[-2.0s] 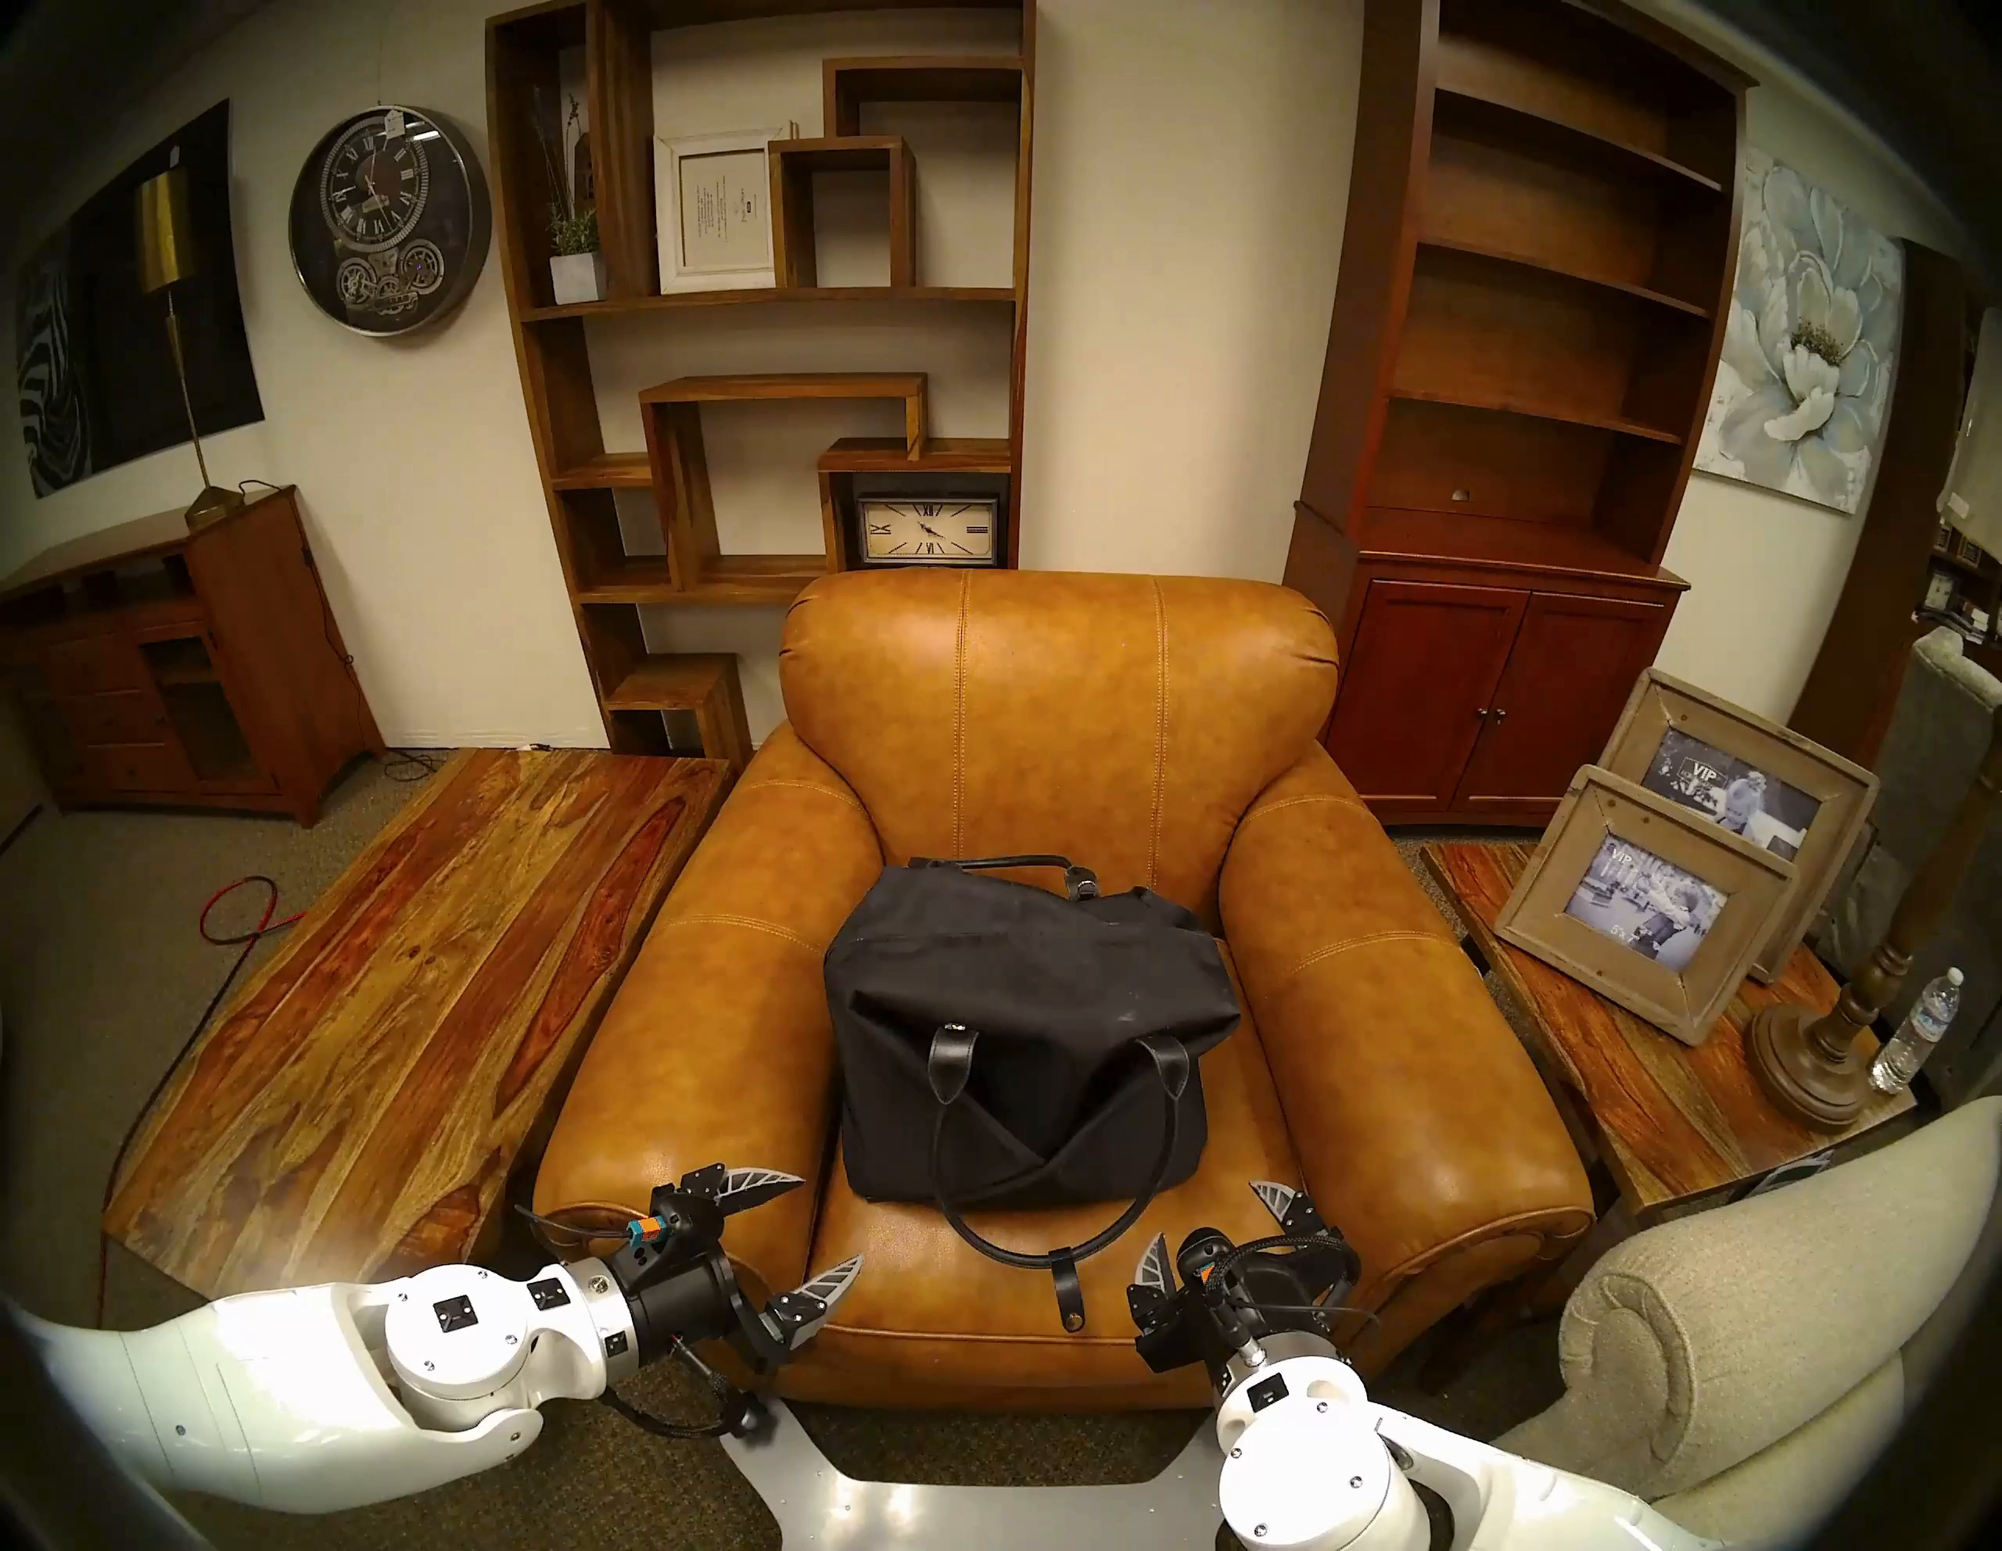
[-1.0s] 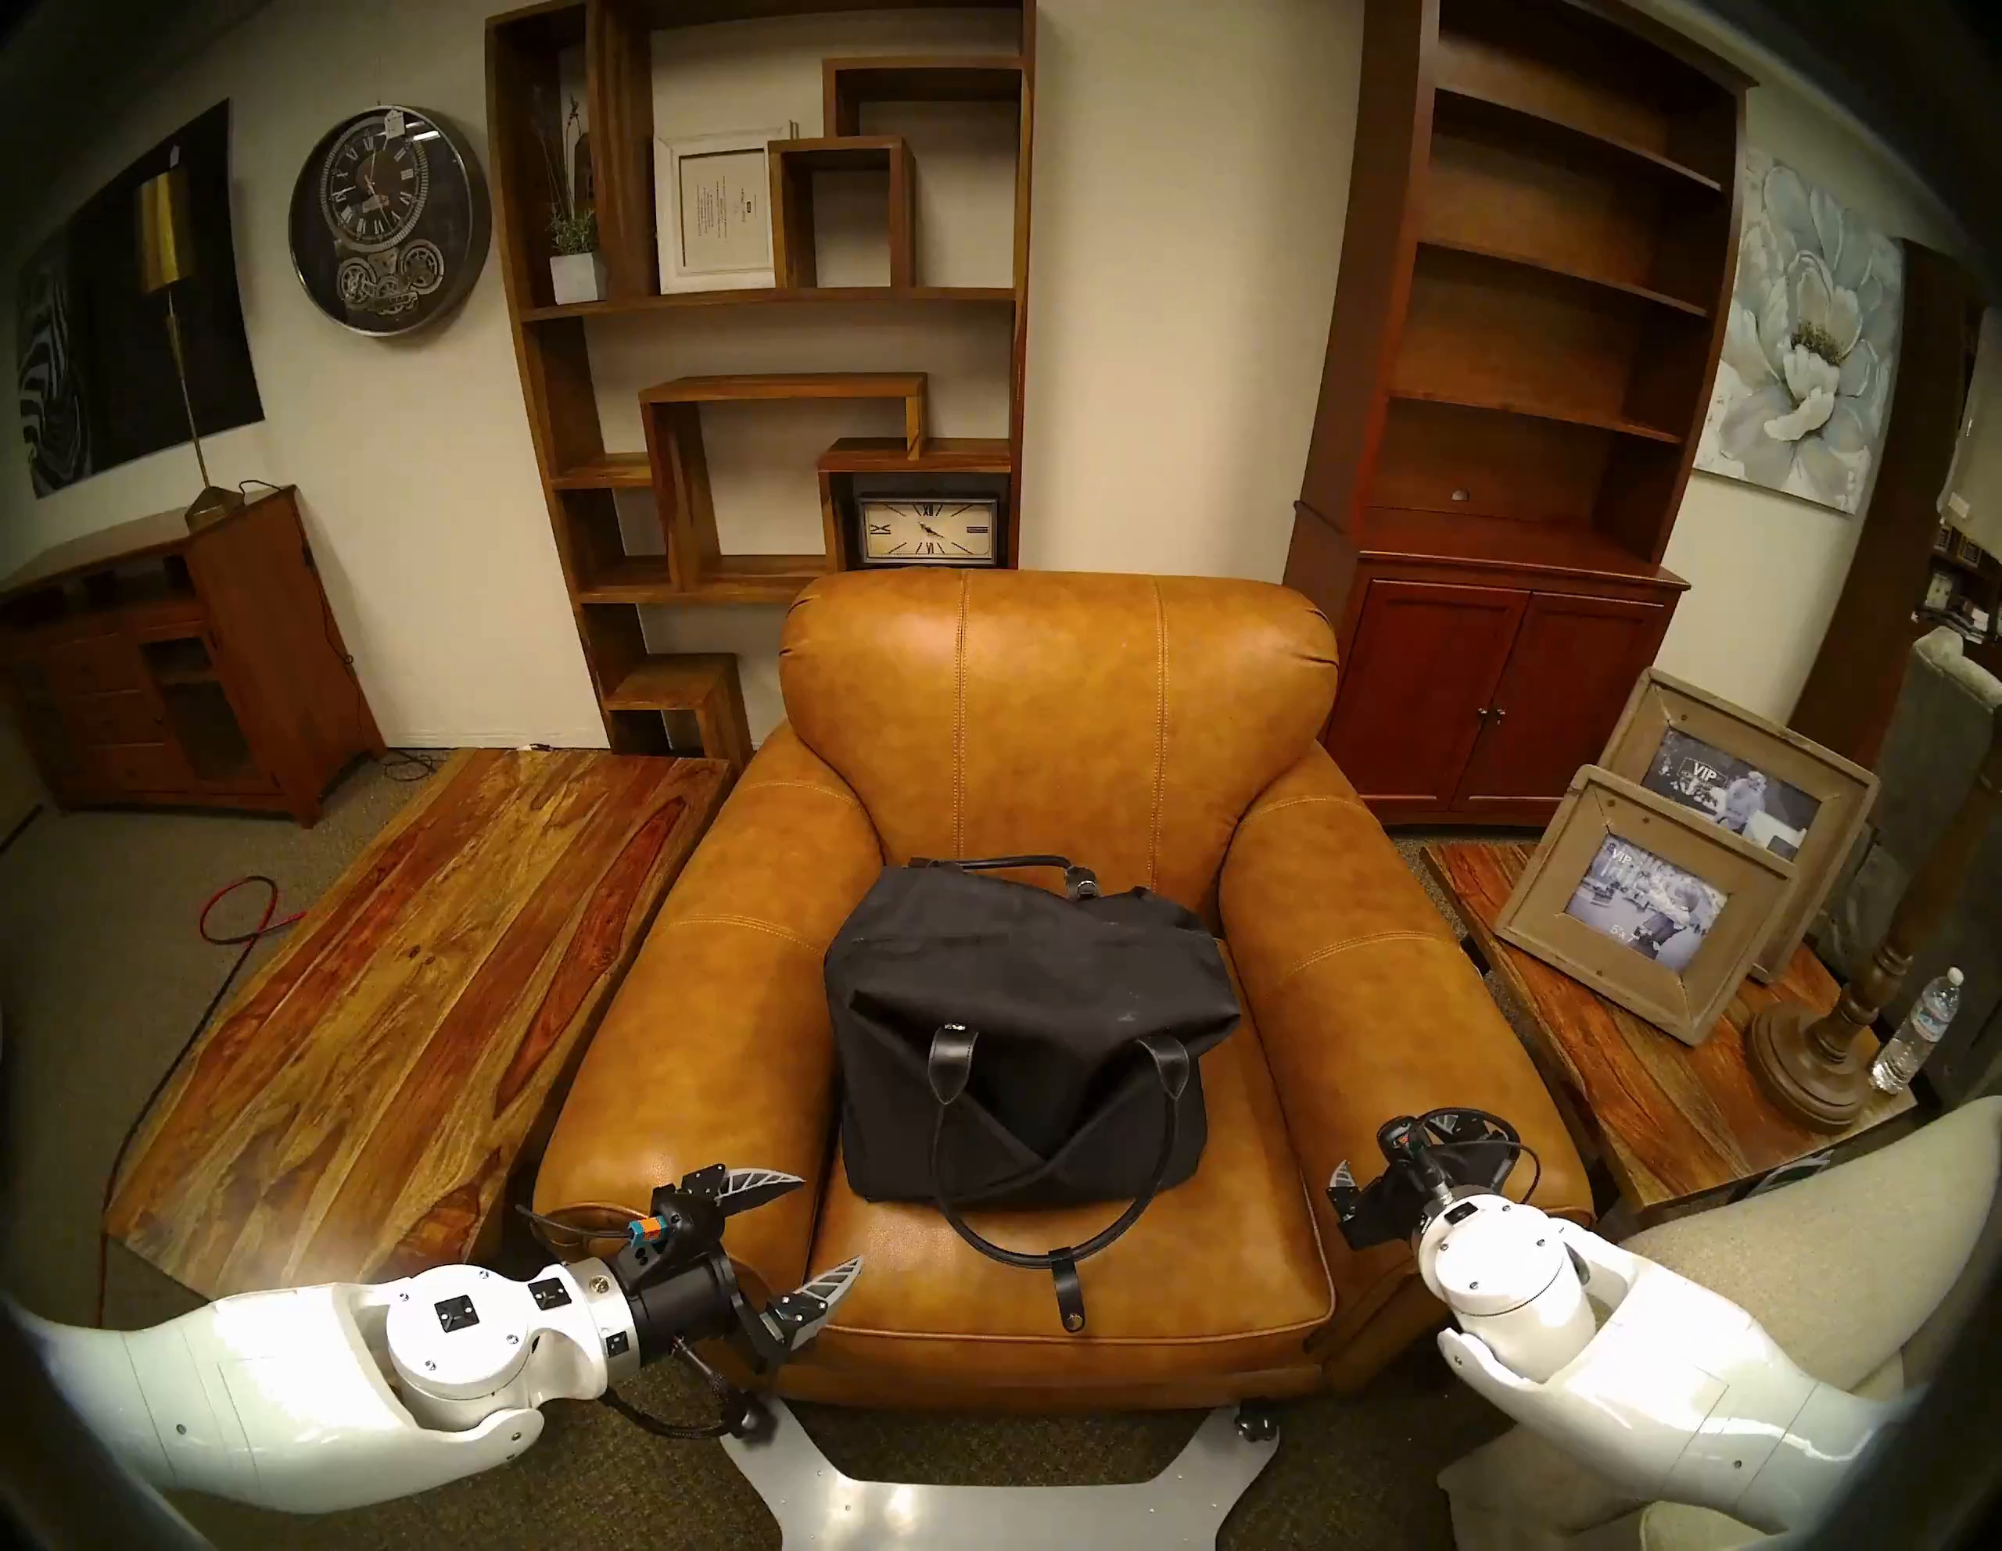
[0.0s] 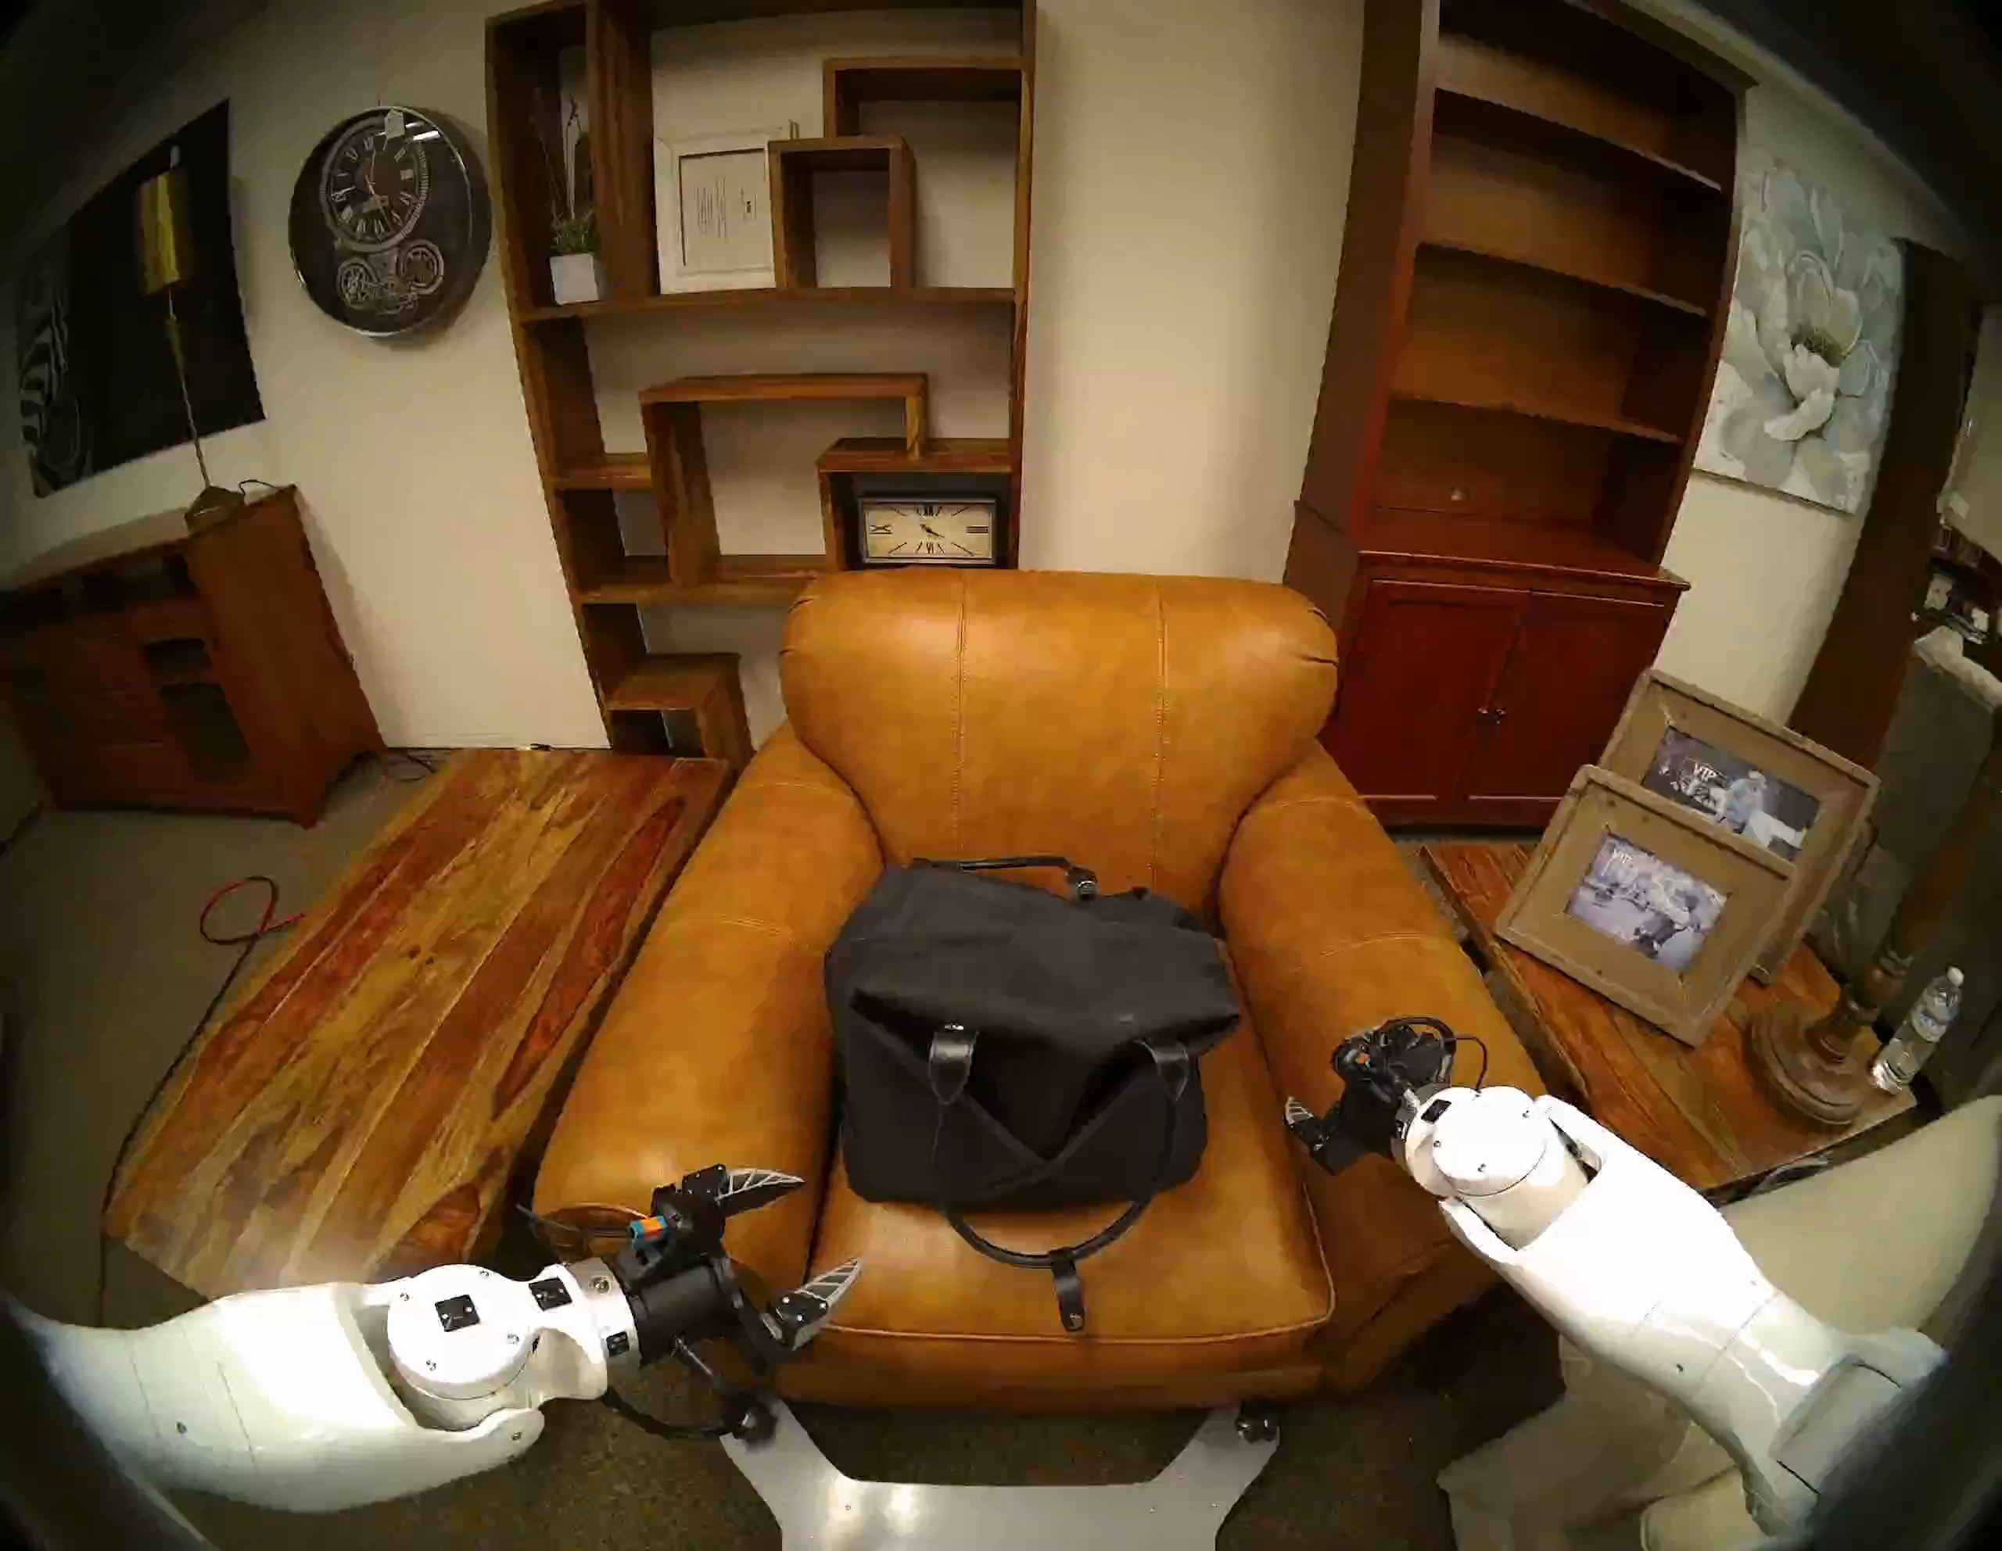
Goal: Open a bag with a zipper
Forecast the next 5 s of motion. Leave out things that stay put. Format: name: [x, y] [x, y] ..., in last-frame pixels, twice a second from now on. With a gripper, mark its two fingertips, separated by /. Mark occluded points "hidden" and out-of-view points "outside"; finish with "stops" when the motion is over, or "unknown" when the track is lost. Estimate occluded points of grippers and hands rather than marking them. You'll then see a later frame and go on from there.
robot's right gripper: [1339, 1037]/[1285, 1094] [1332, 1012]/[1285, 1070] [1328, 977]/[1285, 1034] [1286, 958]/[1247, 1017] [1239, 955]/[1207, 1016] [1227, 954]/[1200, 1017] [1217, 957]/[1200, 1002] [1213, 974]/[1209, 984] [1217, 944]/[1195, 1009] [1213, 937]/[1193, 995] [1206, 956]/[1195, 983]

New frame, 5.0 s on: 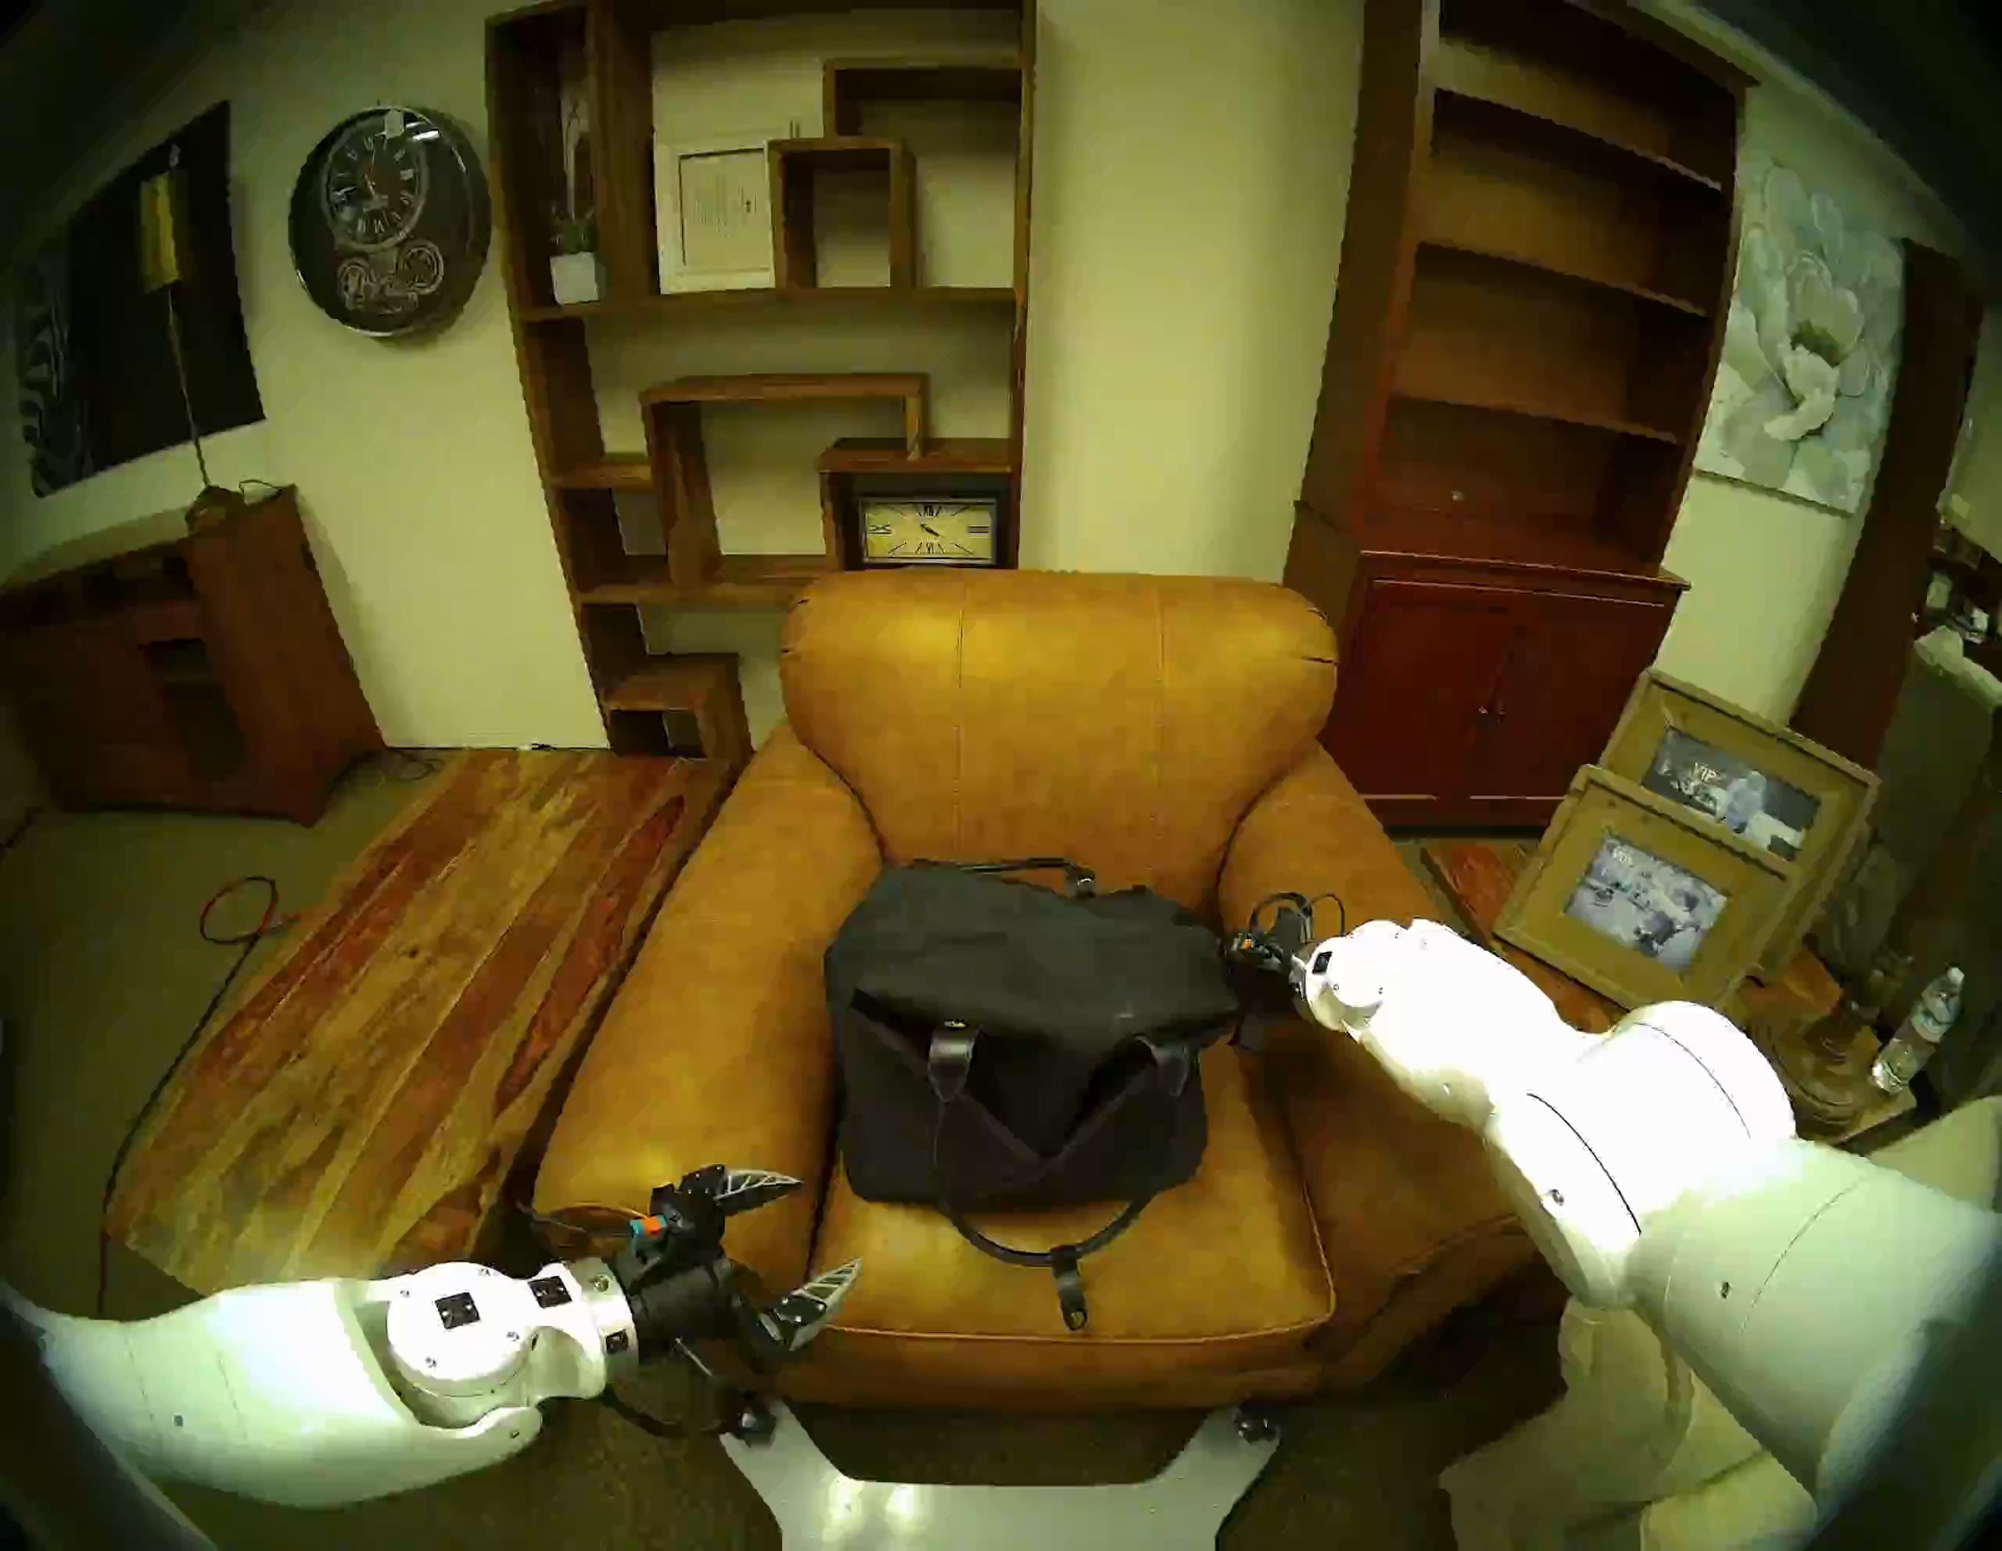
robot's right gripper: [1206, 956]/[1195, 983] [1209, 951]/[1193, 986] [1204, 963]/[1194, 983] [1206, 971]/[1205, 973] [1214, 961]/[1213, 963] [1208, 938]/[1208, 940] [1205, 918]/[1206, 920] [1206, 901]/[1207, 904] [1185, 895]/[1186, 897] [1155, 890]/[1156, 893] [1103, 896]/[1105, 899]

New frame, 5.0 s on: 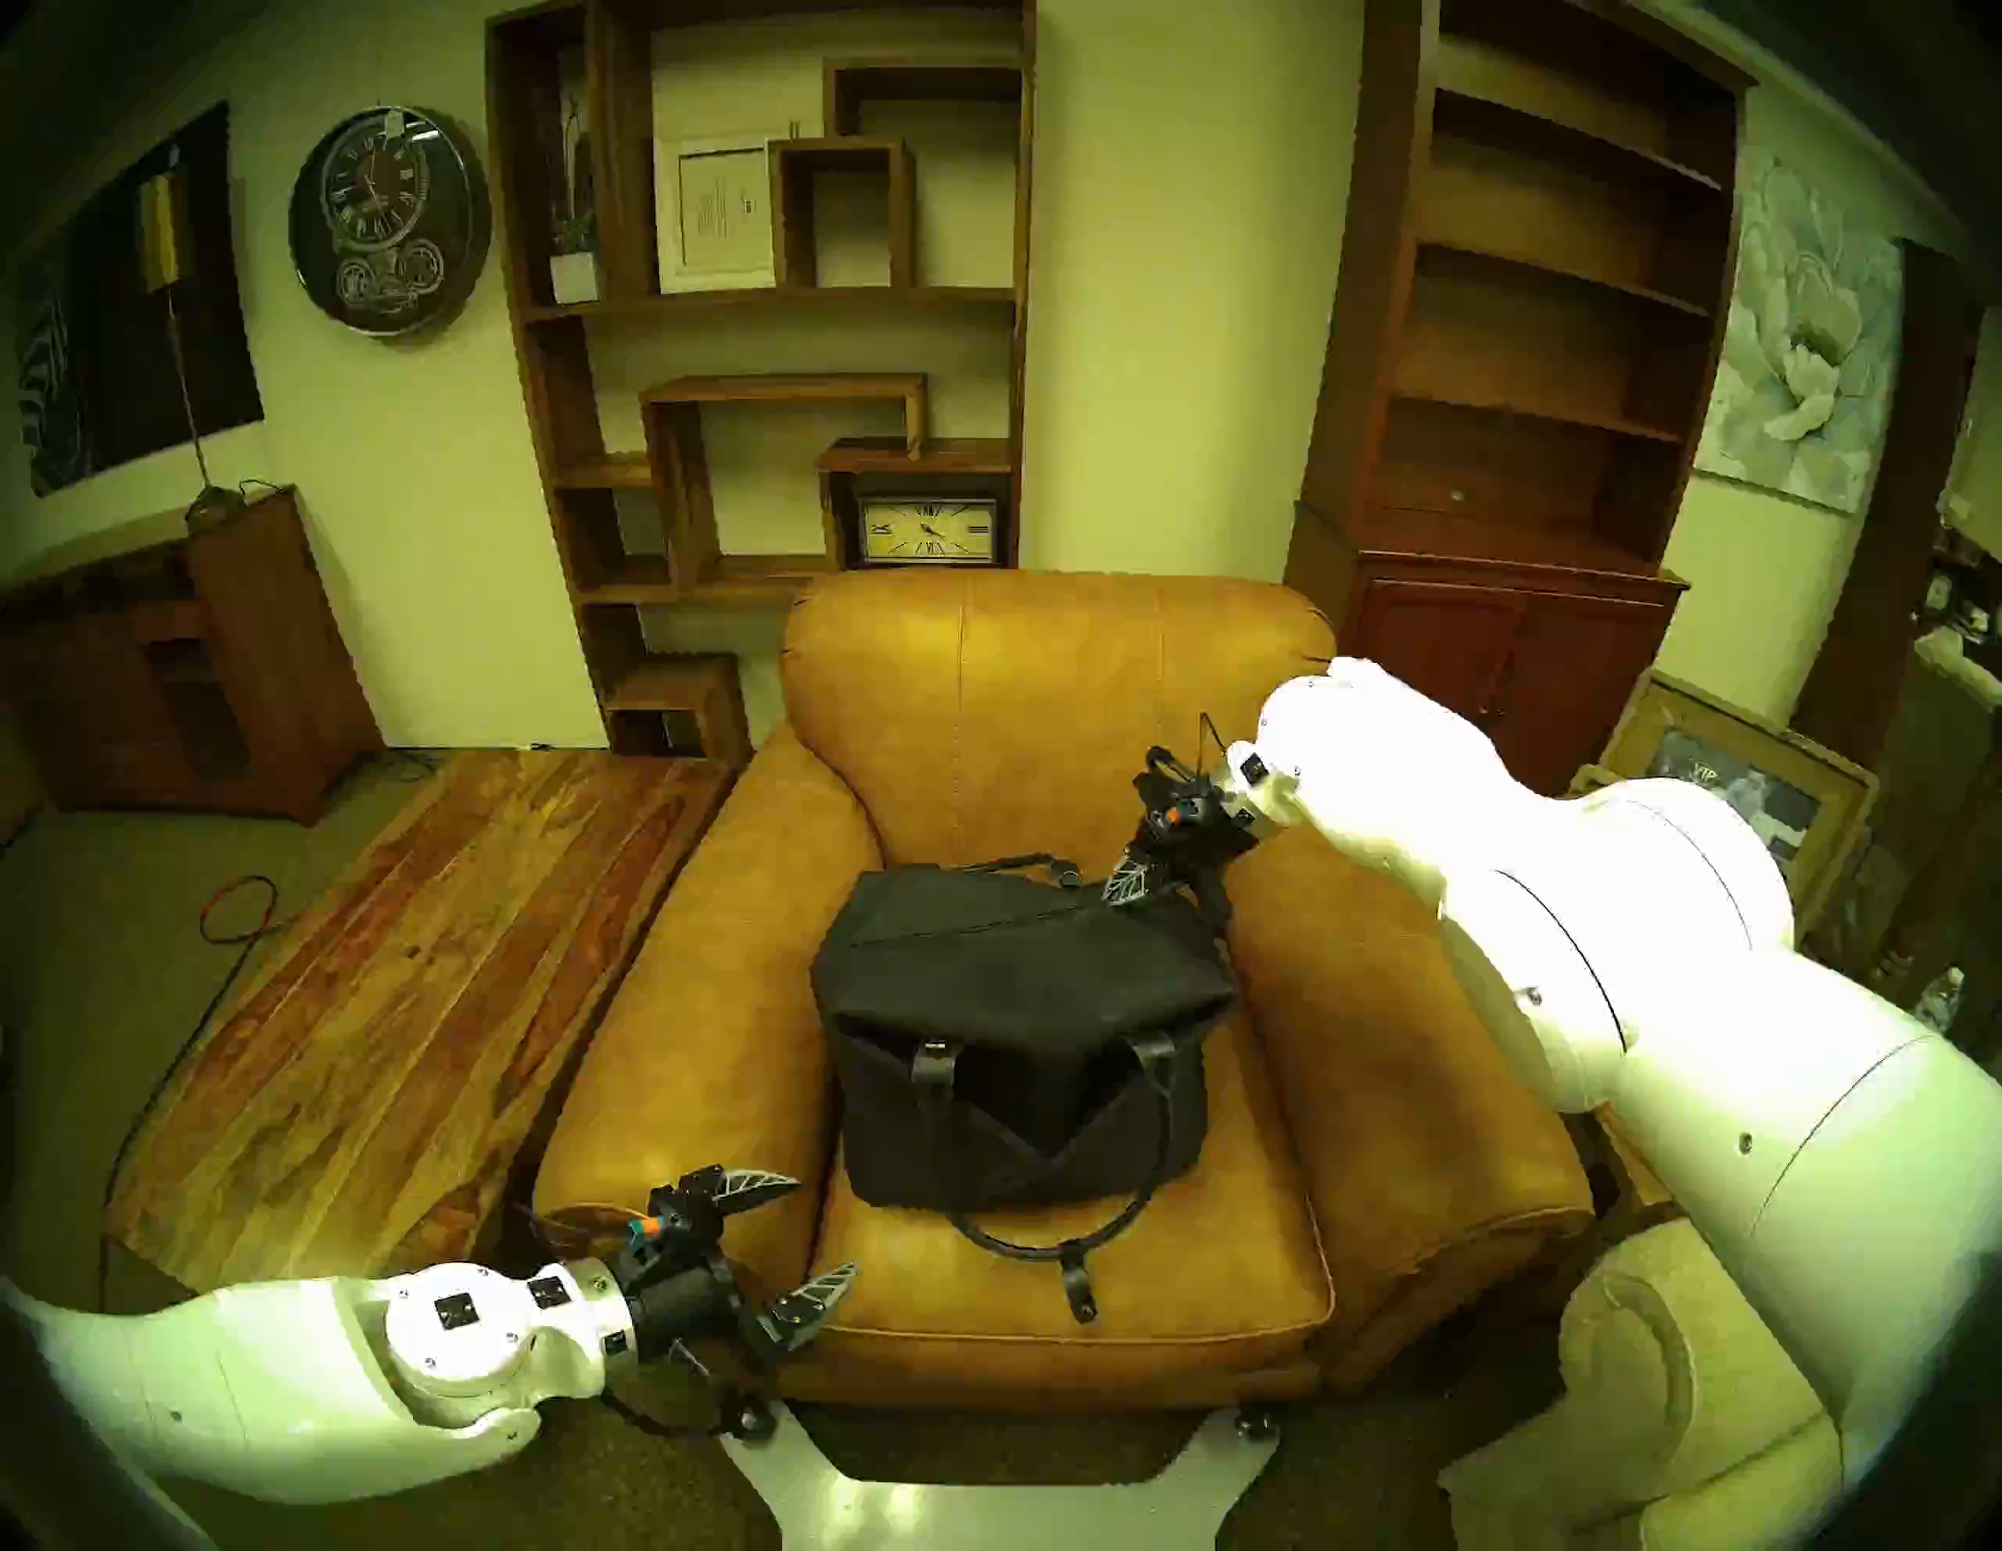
robot's right gripper: [1103, 896]/[1105, 899] [1040, 903]/[1042, 906] [927, 920]/[928, 923] [861, 933]/[863, 936] [753, 944]/[755, 947] [813, 933]/[847, 1000] [922, 904]/[933, 976] [1030, 962]/[1024, 1027] [1092, 935]/[1076, 995] [1140, 901]/[1116, 957] [1166, 897]/[1136, 950]

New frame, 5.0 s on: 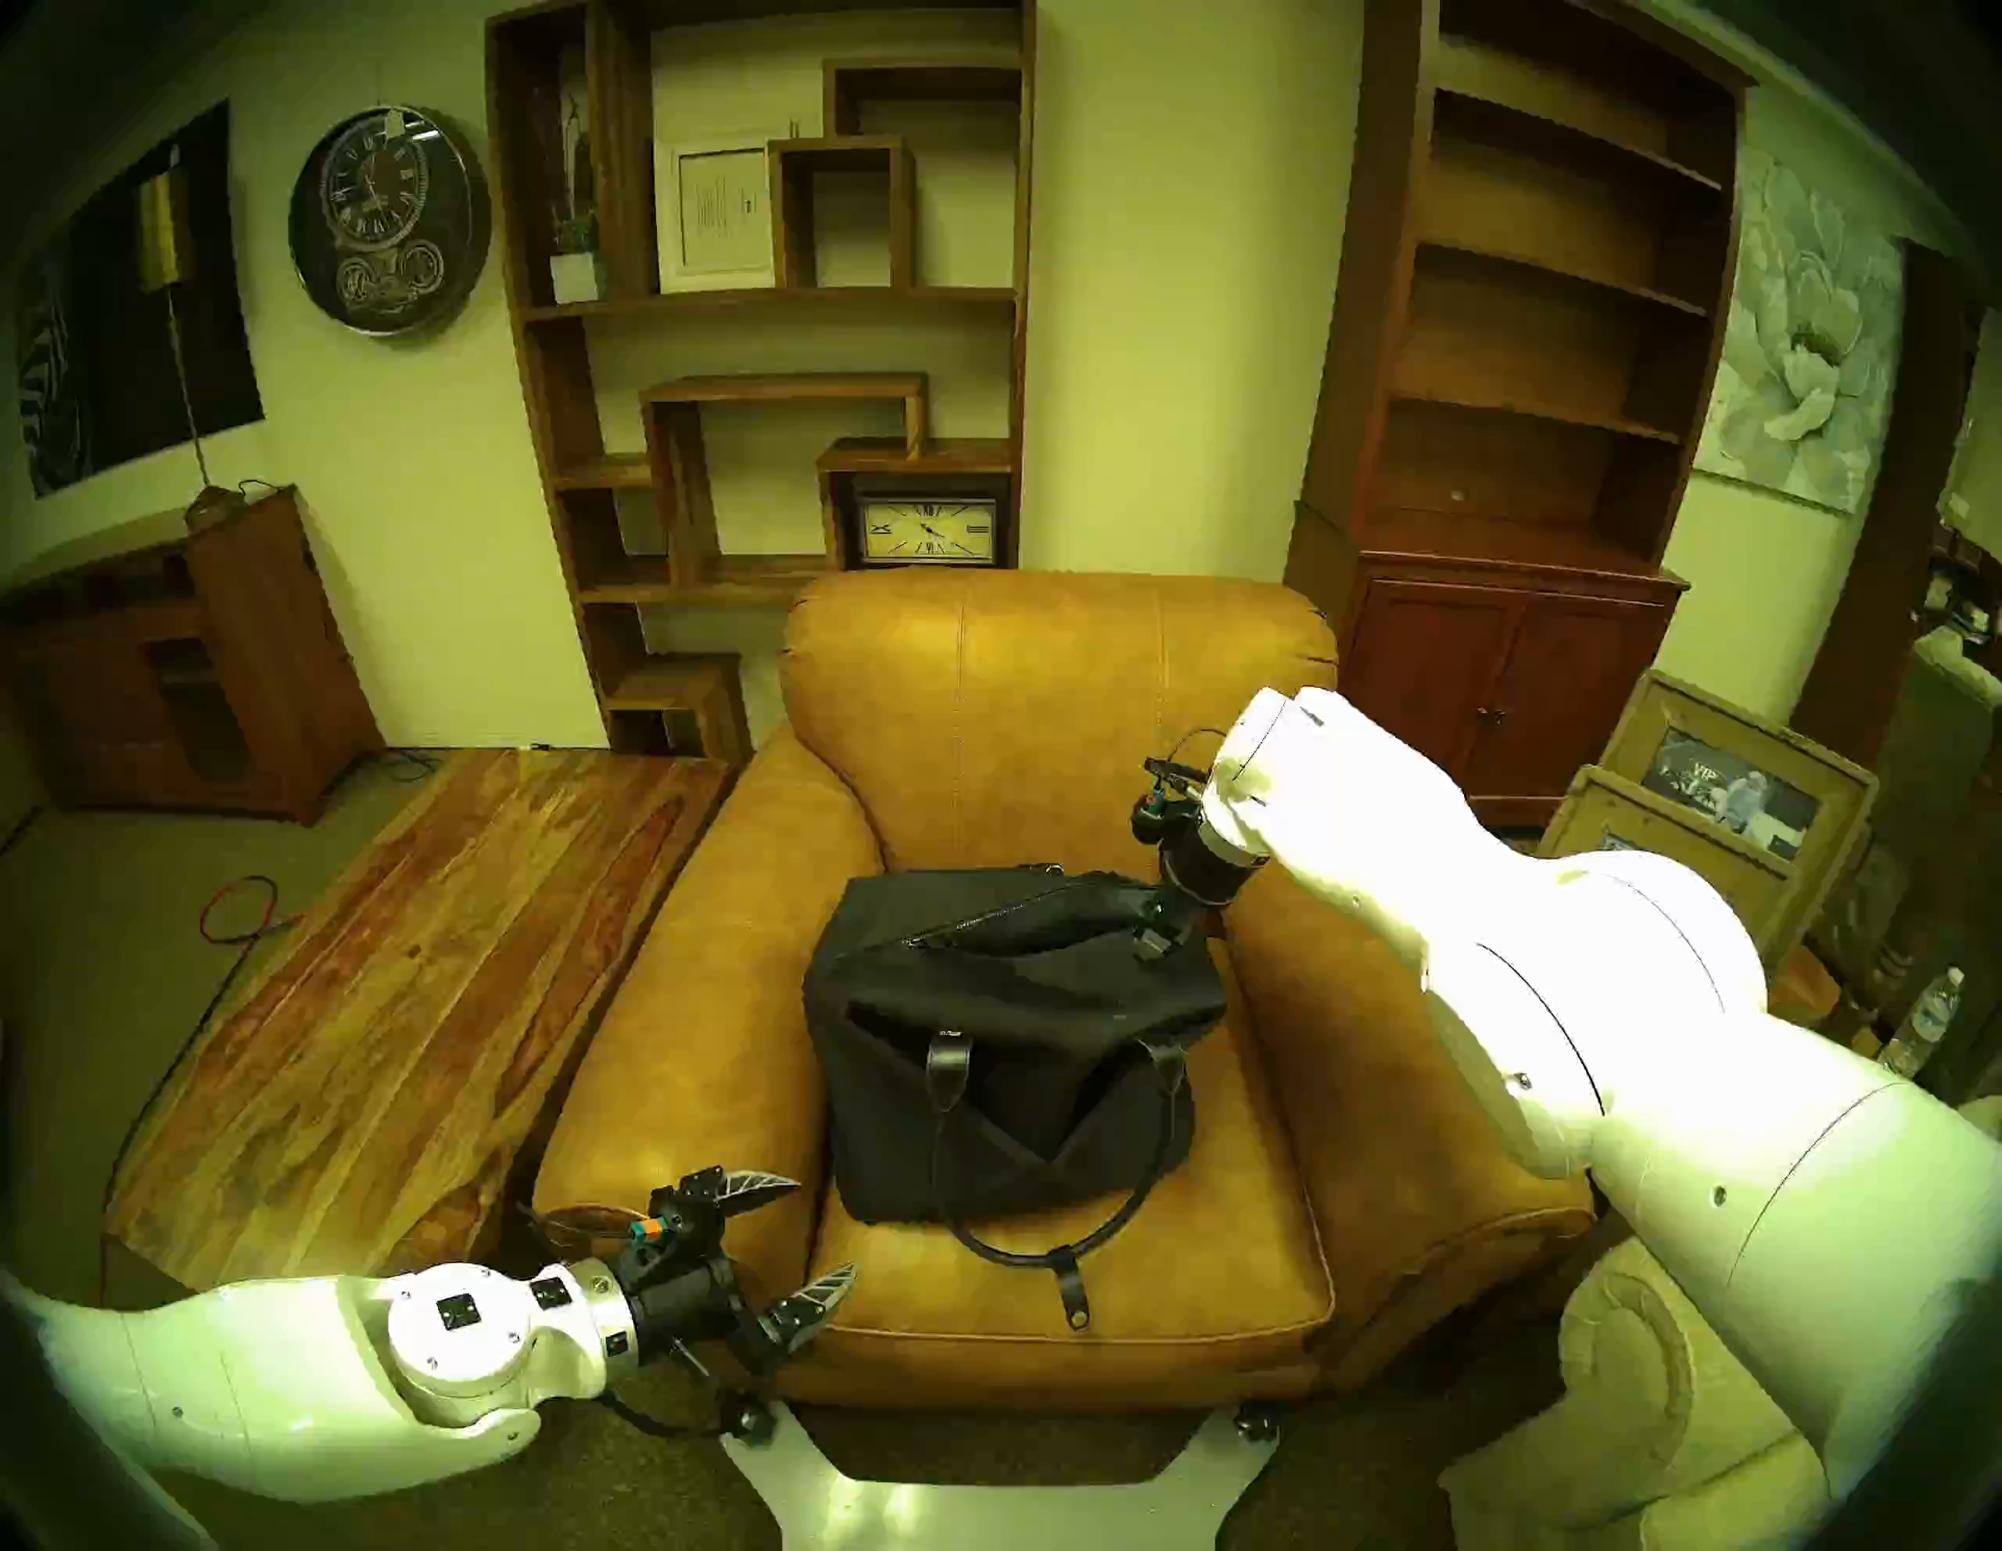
robot's right gripper: [1166, 897]/[1136, 950] [1148, 917]/[1117, 971] [1220, 867]/[1180, 914] [1310, 902]/[1261, 937] [1287, 970]/[1236, 998] [1258, 1013]/[1207, 1035] [1257, 1023]/[1207, 1043] [1269, 1004]/[1219, 1024] [1295, 1029]/[1246, 1048] [1260, 995]/[1213, 1019] [1267, 988]/[1216, 1018]

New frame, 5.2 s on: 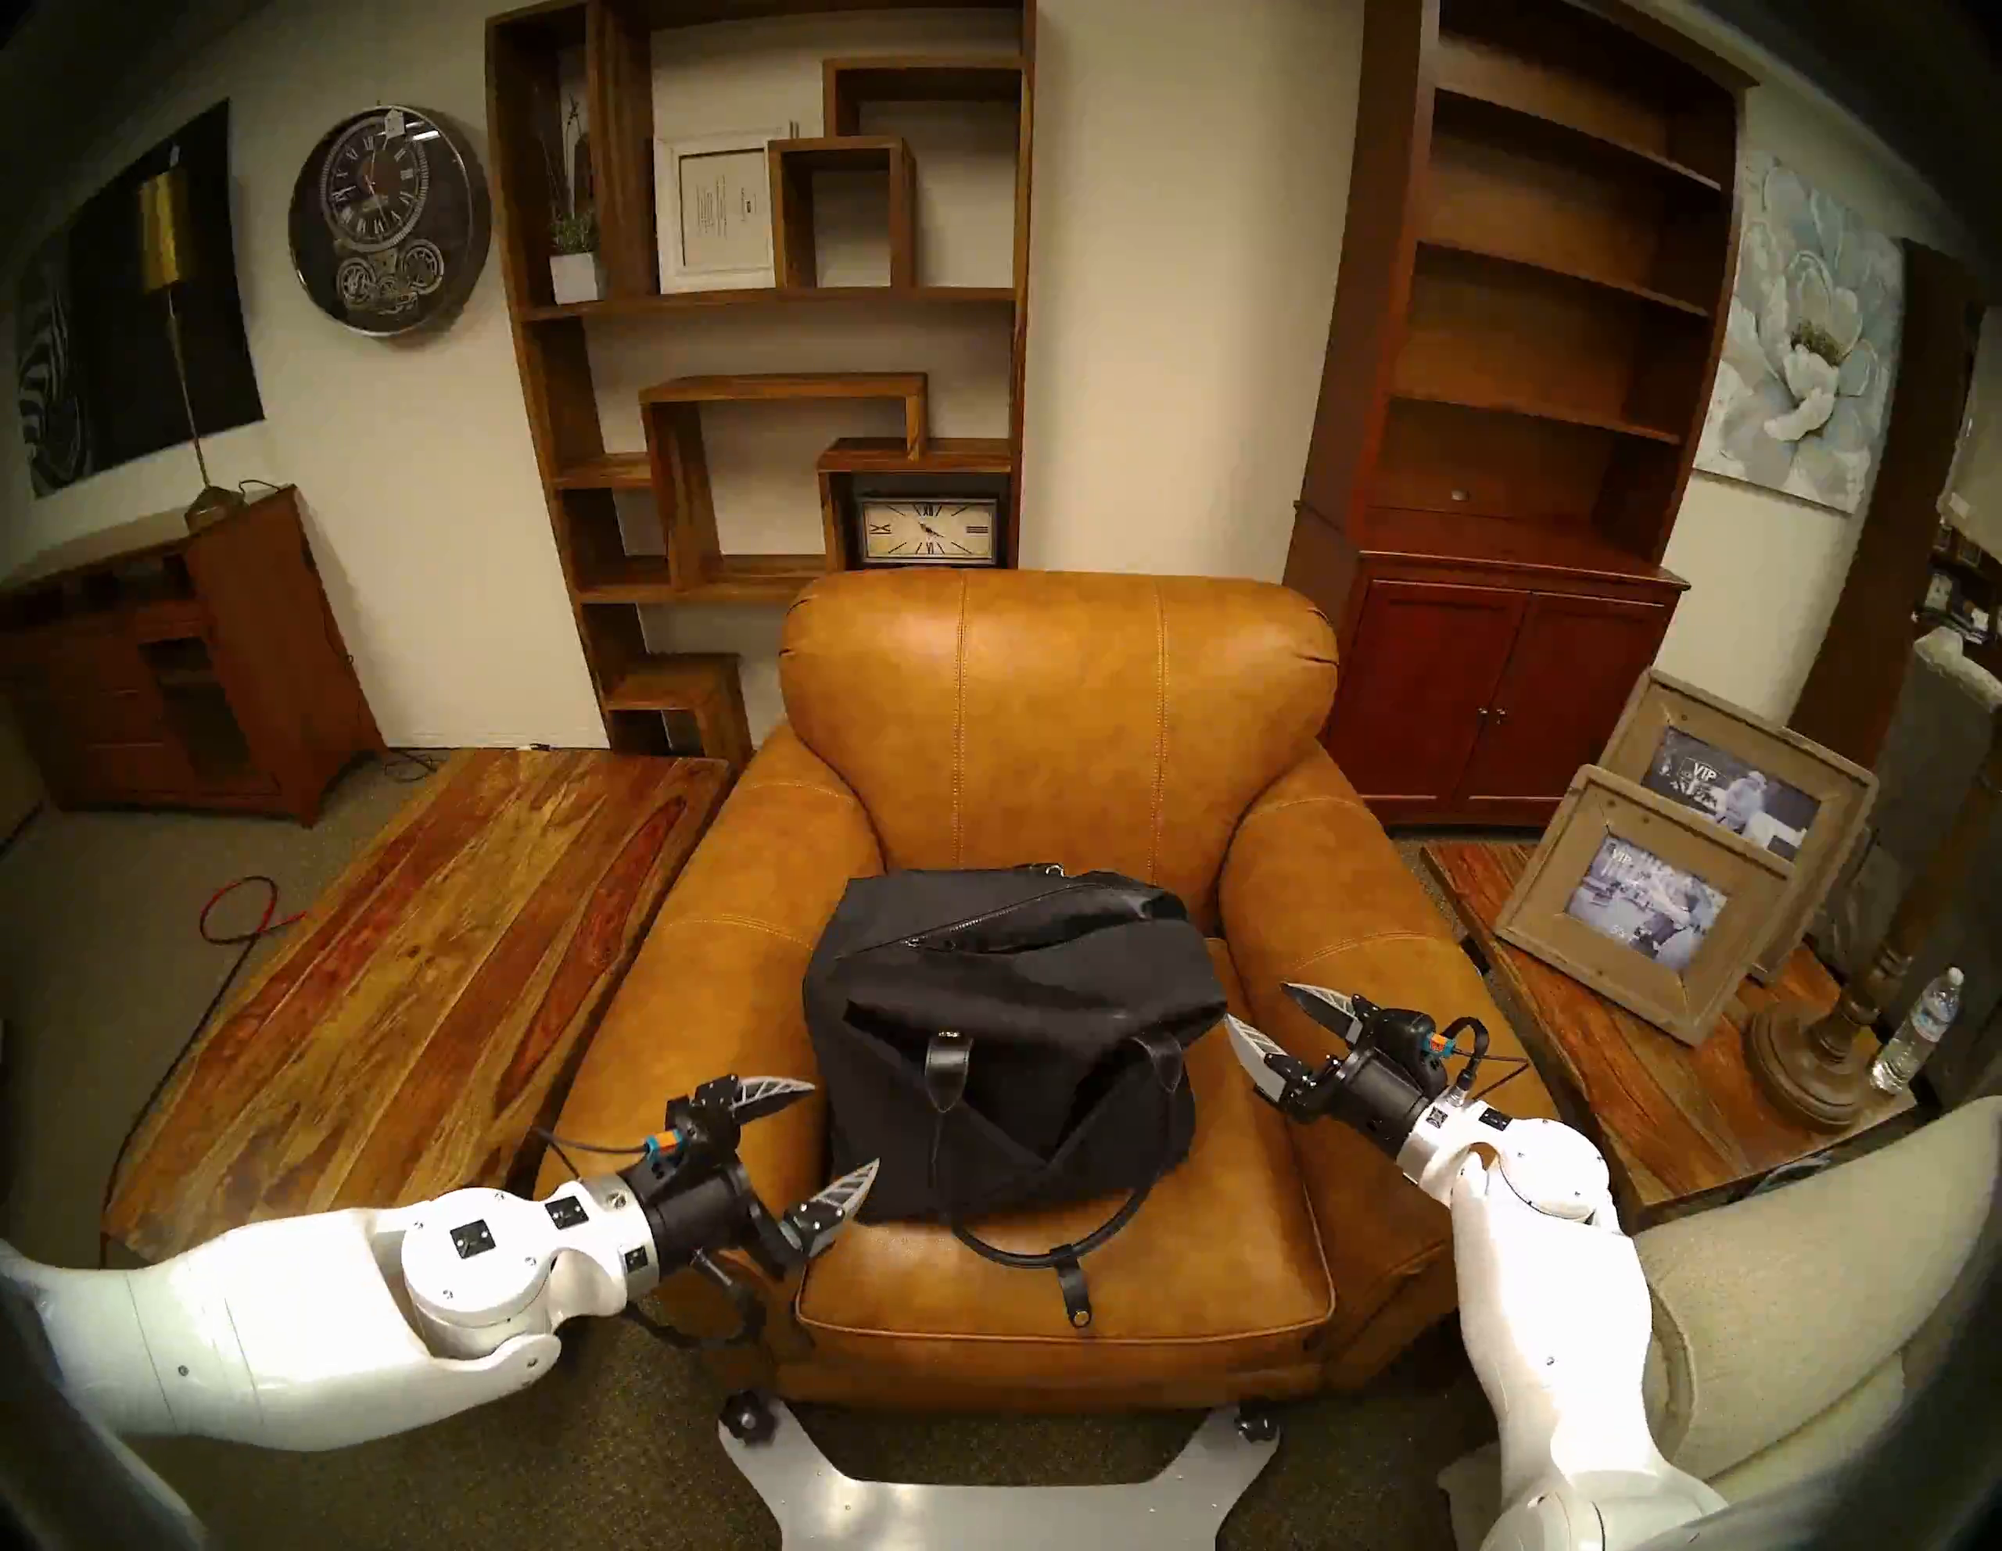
robot's left gripper: [816, 1090]/[878, 1161] [859, 947]/[926, 1012] [889, 922]/[953, 982] [917, 936]/[975, 996] [940, 916]/[990, 978] [955, 899]/[1002, 963] [936, 889]/[993, 939] [928, 912]/[989, 954] [901, 901]/[961, 951] [889, 919]/[950, 968] [913, 908]/[977, 951]
robot's right gripper: [1277, 984]/[1224, 1016] [1307, 978]/[1246, 1014] [1334, 983]/[1265, 1021] [1353, 979]/[1275, 1024] [1372, 984]/[1287, 1030] [1390, 984]/[1297, 1024] stops

